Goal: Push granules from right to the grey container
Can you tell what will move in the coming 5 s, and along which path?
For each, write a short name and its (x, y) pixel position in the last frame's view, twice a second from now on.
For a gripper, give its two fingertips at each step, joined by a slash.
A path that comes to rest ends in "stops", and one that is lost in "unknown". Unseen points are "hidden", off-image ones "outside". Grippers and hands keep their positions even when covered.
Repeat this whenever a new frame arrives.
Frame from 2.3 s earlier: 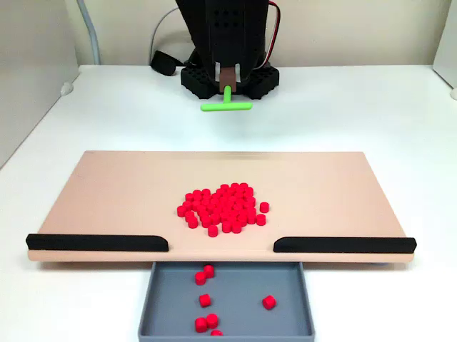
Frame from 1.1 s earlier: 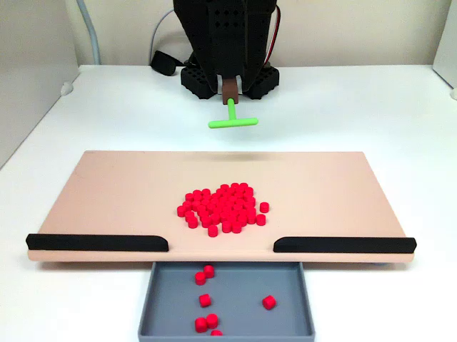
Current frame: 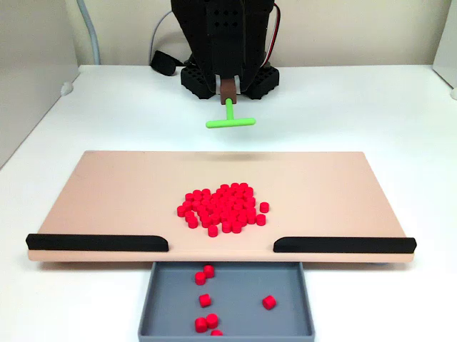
green T-shaped pusher with brown handle: (229, 105) (176, 104) (138, 116) (120, 135) (111, 154) (119, 176) (123, 189) (132, 195) (141, 201) (146, 202) (152, 204)
gripper: (219, 89)/(226, 89) (183, 88)/(190, 88) (107, 104)/(115, 102) (72, 129)/(78, 125) (73, 153)/(79, 148) (84, 175)/(89, 170) (87, 193)/(92, 188) (99, 201)/(104, 195) (107, 205)/(112, 199) (113, 206)/(118, 200) (116, 207)/(121, 201)

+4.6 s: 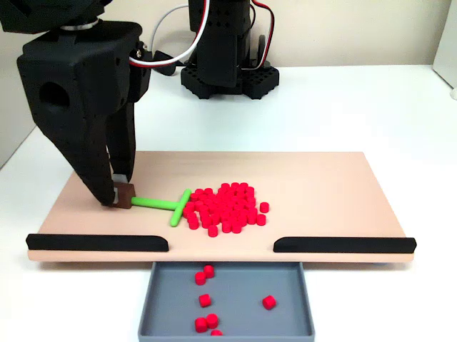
green T-shaped pusher with brown handle: (147, 202) (153, 205) (159, 209) (159, 212) (164, 214) (168, 217) (171, 219) (174, 222) (176, 225) (180, 225) (183, 226)
gripper: (113, 206)/(117, 201) (116, 207)/(121, 201) (124, 208)/(130, 203) (126, 208)/(133, 203) (132, 209)/(140, 204) (138, 209)/(146, 205) (143, 209)/(151, 205) (147, 209)/(156, 206) (152, 209)/(161, 206) (158, 209)/(168, 206) (162, 214)/(173, 212)

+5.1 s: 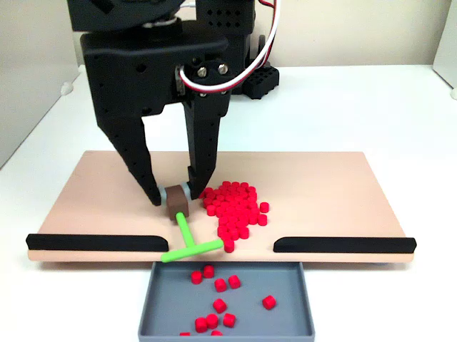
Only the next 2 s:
green T-shaped pusher with brown handle: (184, 226) (195, 158) (206, 90) (221, 83) (227, 91)
gripper: (166, 211)/(176, 209) (180, 111)/(190, 110) (200, 75)/(210, 76) (212, 69)/(222, 69) (217, 76)/(226, 76)

